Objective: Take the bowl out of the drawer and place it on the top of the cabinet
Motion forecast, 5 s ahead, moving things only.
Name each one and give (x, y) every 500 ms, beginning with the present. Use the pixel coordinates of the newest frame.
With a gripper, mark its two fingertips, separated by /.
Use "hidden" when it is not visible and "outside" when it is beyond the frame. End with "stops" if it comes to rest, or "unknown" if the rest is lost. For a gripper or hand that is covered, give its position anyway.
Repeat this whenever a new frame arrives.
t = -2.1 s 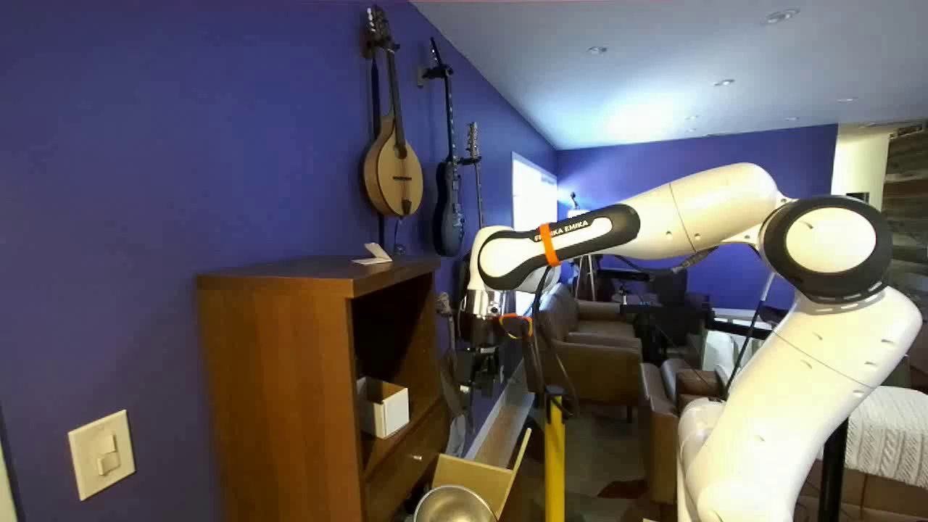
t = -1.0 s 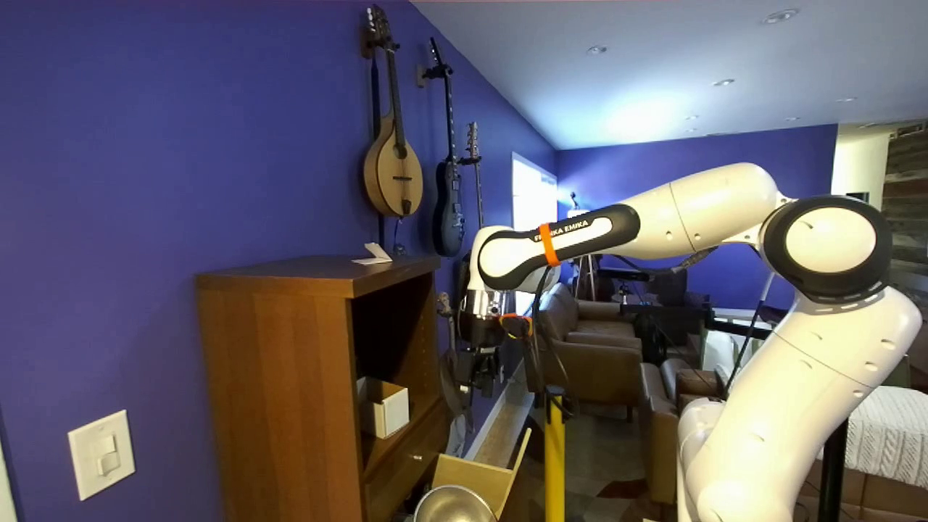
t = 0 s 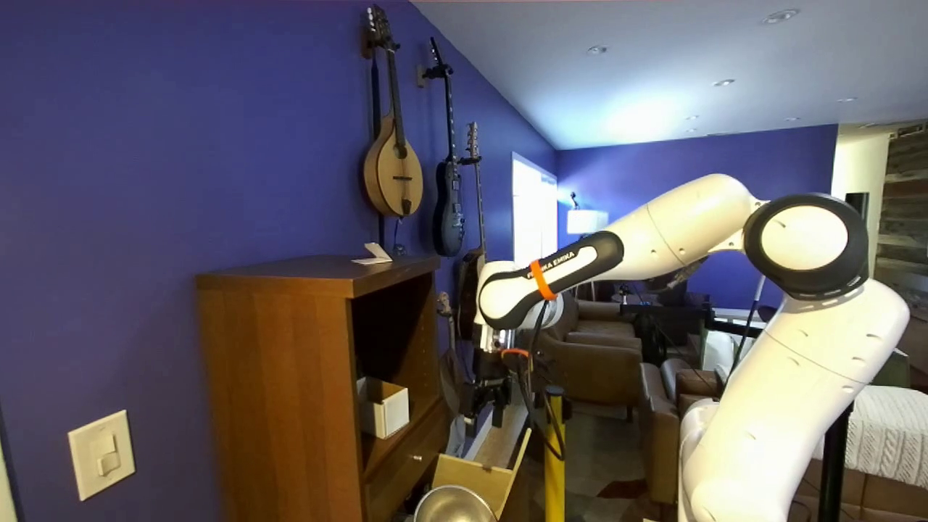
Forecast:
gripper: (497, 425)/(472, 434) (493, 451)/(469, 468) (494, 456)/(472, 474) (502, 475)/(487, 493) (497, 477)/(481, 492) (481, 483)/(464, 499) (474, 490)/(459, 502) (473, 501)/(468, 505) (472, 502)/(471, 503) (477, 495)/(474, 496) (483, 489)/(481, 491)

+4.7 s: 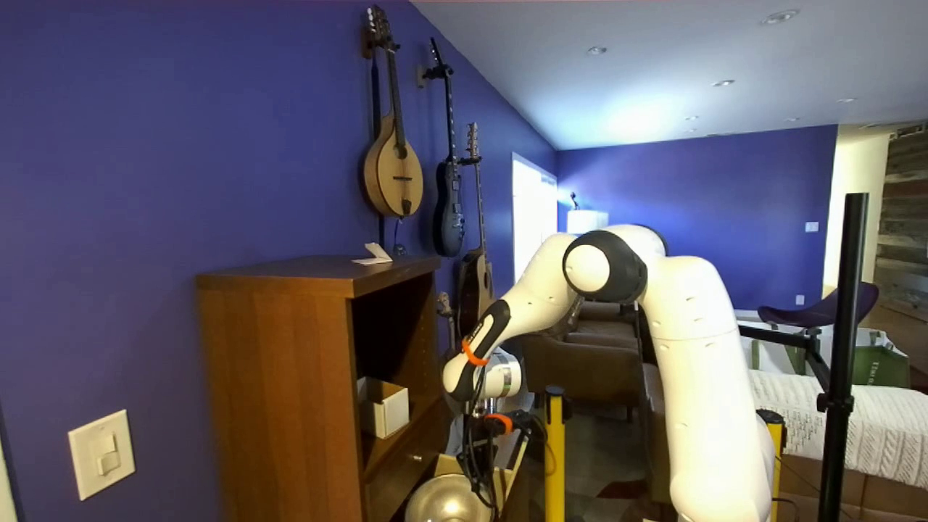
metal bowl: (448, 510) (452, 512) (460, 501) (469, 480) (475, 448) (479, 410) (483, 372) (481, 355) (480, 346) (483, 330) (486, 315)
gripper: (480, 491)/(478, 492) (487, 489)/(484, 490) (495, 476)/(492, 477) (504, 455)/(501, 456) (512, 429)/(510, 429) (518, 408)/(516, 407) (511, 371)/(510, 370) (518, 360)/(516, 359) (512, 350)/(509, 349) (522, 333)/(519, 331) (521, 329)/(518, 327)

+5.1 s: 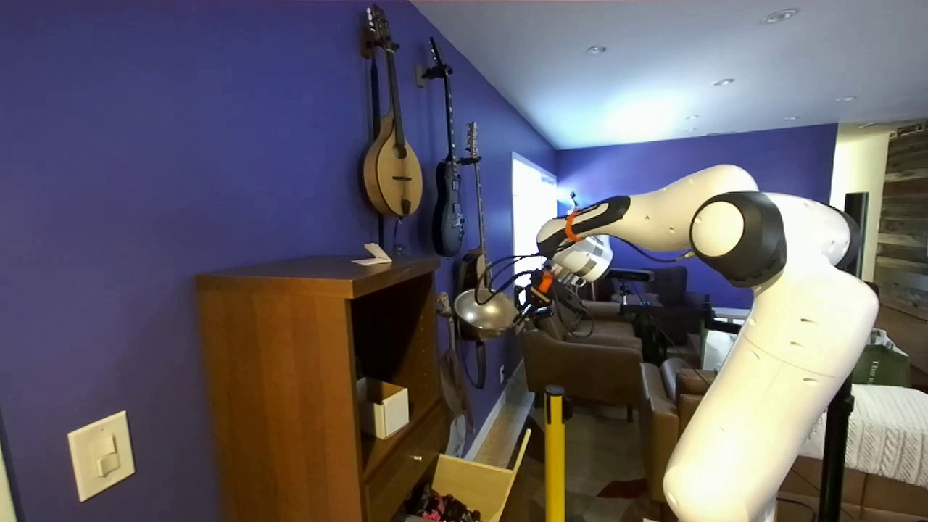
metal bowl: (486, 312) (483, 262) (470, 223) (462, 202) (446, 201) (423, 196) (412, 195) (345, 209) (335, 231) (335, 226) (335, 234)
gripper: (520, 325)/(518, 324) (512, 280)/(510, 277) (500, 243)/(498, 241) (497, 221)/(495, 218) (487, 225)/(485, 223) (465, 214)/(462, 211) (460, 215)/(458, 212) (396, 224)/(393, 221) (389, 238)/(385, 235) stops

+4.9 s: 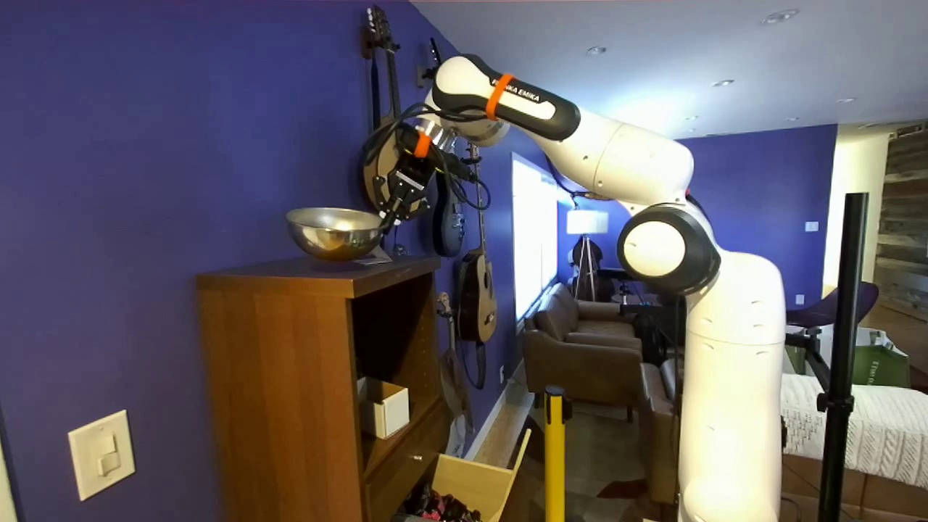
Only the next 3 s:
gripper: (389, 233)/(385, 231) (389, 236)/(385, 234) (390, 237)/(386, 236) (390, 238)/(386, 236) (397, 236)/(380, 228) (419, 219)/(384, 201) (467, 219)/(432, 203)

